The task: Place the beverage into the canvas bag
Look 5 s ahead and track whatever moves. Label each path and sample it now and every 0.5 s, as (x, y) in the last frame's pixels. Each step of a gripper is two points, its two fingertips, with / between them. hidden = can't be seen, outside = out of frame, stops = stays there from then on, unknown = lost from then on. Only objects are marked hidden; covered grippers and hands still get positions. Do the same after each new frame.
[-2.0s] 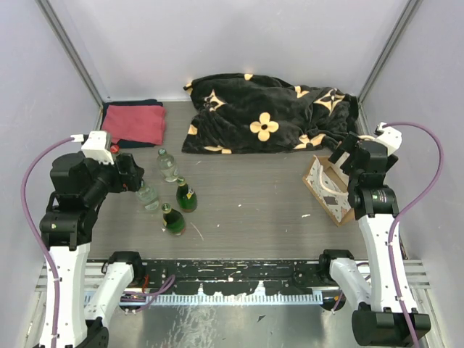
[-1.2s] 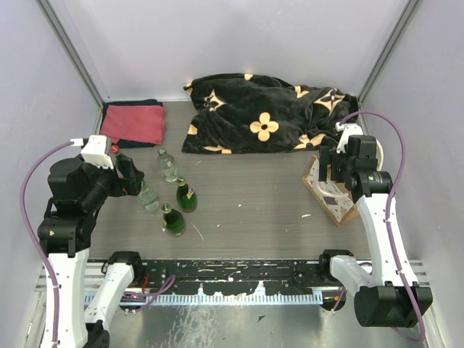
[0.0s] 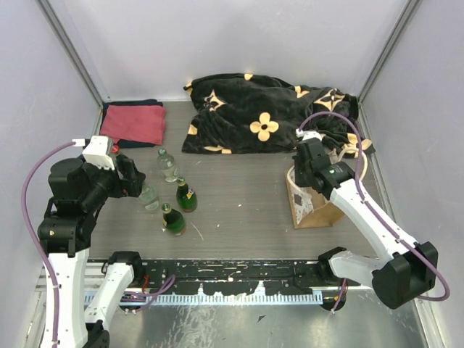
brown canvas bag: (316, 192) (272, 194) (250, 189) (244, 186) (244, 186) (244, 186) (244, 186) (244, 186) (242, 190) stops
robot's left gripper: (116, 171)/(144, 173) (115, 171)/(143, 174) (114, 174)/(142, 178) (114, 175)/(143, 178) (116, 176)/(144, 178) (119, 176)/(146, 179) (122, 179)/(148, 181) (121, 179)/(148, 181) (122, 179)/(149, 181) (120, 179)/(148, 181) (108, 169)/(136, 166)
robot's right gripper: (300, 178)/(301, 178) (253, 182)/(253, 182) (226, 178)/(226, 178) (221, 173)/(234, 174) (229, 161)/(246, 161) (256, 175)/(272, 175) (264, 190)/(279, 191) (267, 194)/(268, 194) (262, 204)/(263, 204) (260, 208)/(266, 209) (246, 185)/(275, 189)

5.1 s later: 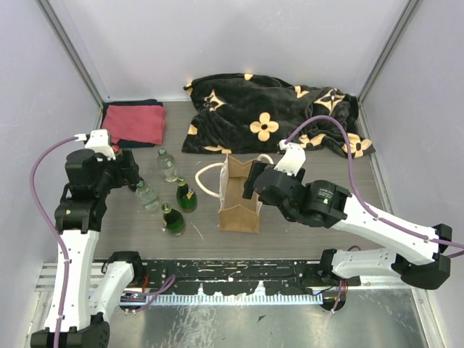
cola bottle with red cap: (128, 170) (128, 170) (128, 170) (128, 170) (128, 170) (128, 170) (129, 170) (129, 162) (128, 139) (166, 114) (211, 131)
robot's left gripper: (108, 168)/(136, 165) (112, 159)/(138, 156) (109, 155)/(135, 151) (117, 150)/(127, 148) (117, 152)/(128, 150) (116, 164)/(135, 160) (118, 163)/(132, 161) (116, 153)/(130, 151) (113, 127)/(128, 126) (154, 97)/(169, 98) (207, 114)/(220, 120)
robot's right gripper: (246, 183)/(275, 187) (263, 182)/(292, 187) (270, 184)/(299, 188) (269, 184)/(299, 188) (270, 186)/(300, 191) (275, 188)/(304, 194) (275, 191)/(304, 196) (275, 192)/(304, 197) (277, 191)/(306, 197) (280, 191)/(308, 197) (280, 193)/(309, 199)

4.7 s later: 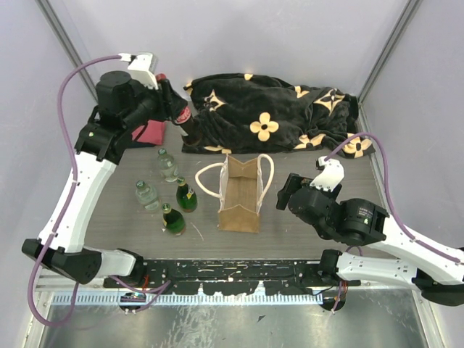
brown canvas bag: (240, 194) (240, 194) (240, 194) (240, 194) (243, 191) (245, 188) stops
cola bottle with red cap: (181, 112) (227, 140) (239, 156) (248, 164) (250, 167) (252, 170) (254, 171) stops
robot's left gripper: (171, 99)/(185, 101) (222, 123)/(235, 131) (238, 148)/(249, 155) (246, 147)/(257, 154) (249, 153)/(259, 160) (249, 155)/(260, 162) (252, 155)/(263, 162) (252, 156)/(266, 167) (248, 151)/(267, 166) (230, 138)/(252, 152) (175, 153)/(199, 166)

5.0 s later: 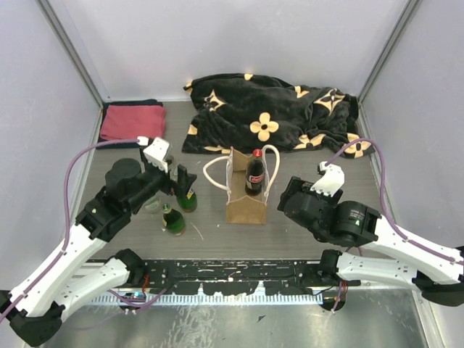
green glass bottle: (173, 220) (173, 220) (173, 220) (173, 220) (173, 220) (171, 224) (175, 220) (182, 206) (189, 183) (196, 159) (203, 135)
robot's left gripper: (172, 162)/(196, 175) (161, 191)/(182, 205) (164, 203)/(183, 208) (164, 206)/(178, 209) (166, 204)/(172, 205) (164, 208)/(170, 209) (166, 204)/(172, 206) (176, 194)/(182, 196) (186, 173)/(192, 176) (193, 142)/(200, 146) (199, 116)/(206, 121)

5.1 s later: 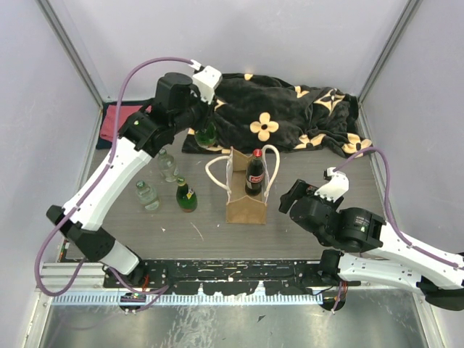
green glass bottle: (205, 129) (227, 127) (233, 150) (235, 158) (236, 168) (237, 173) stops
robot's left gripper: (206, 111)/(213, 115) (226, 107)/(233, 111) (235, 130)/(242, 134) (235, 140)/(241, 143) (236, 149)/(242, 153) (237, 157)/(242, 160) (236, 155)/(246, 160) (230, 136)/(250, 146) (164, 150)/(189, 157) (168, 179)/(192, 184) (173, 184)/(194, 188)

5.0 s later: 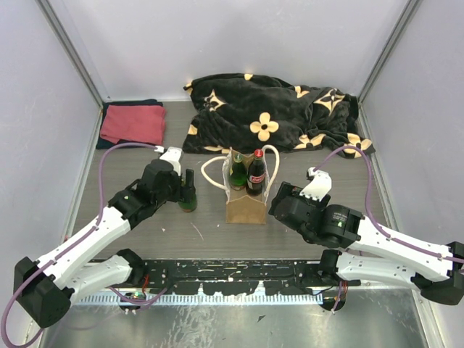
green glass bottle with yellow label: (186, 196) (188, 195) (186, 171) (202, 150) (224, 162) (237, 172) (237, 179) (234, 184) (234, 185) stops
robot's left gripper: (173, 184)/(194, 188) (182, 183)/(189, 184) (180, 159)/(187, 162) (187, 117)/(195, 120) (222, 143)/(229, 148) (236, 152)/(243, 156) (237, 161)/(244, 165) (234, 172)/(241, 175) (234, 171)/(240, 175) (228, 164)/(244, 174) (171, 118)/(198, 125)
robot's right gripper: (274, 201)/(301, 208) (273, 201)/(300, 208) (272, 201)/(298, 208) (271, 200)/(298, 208) (272, 202)/(299, 209) (272, 203)/(299, 210) (272, 203)/(298, 210) (271, 203)/(297, 210) (267, 204)/(293, 210) (264, 205)/(290, 211) (262, 205)/(289, 211)

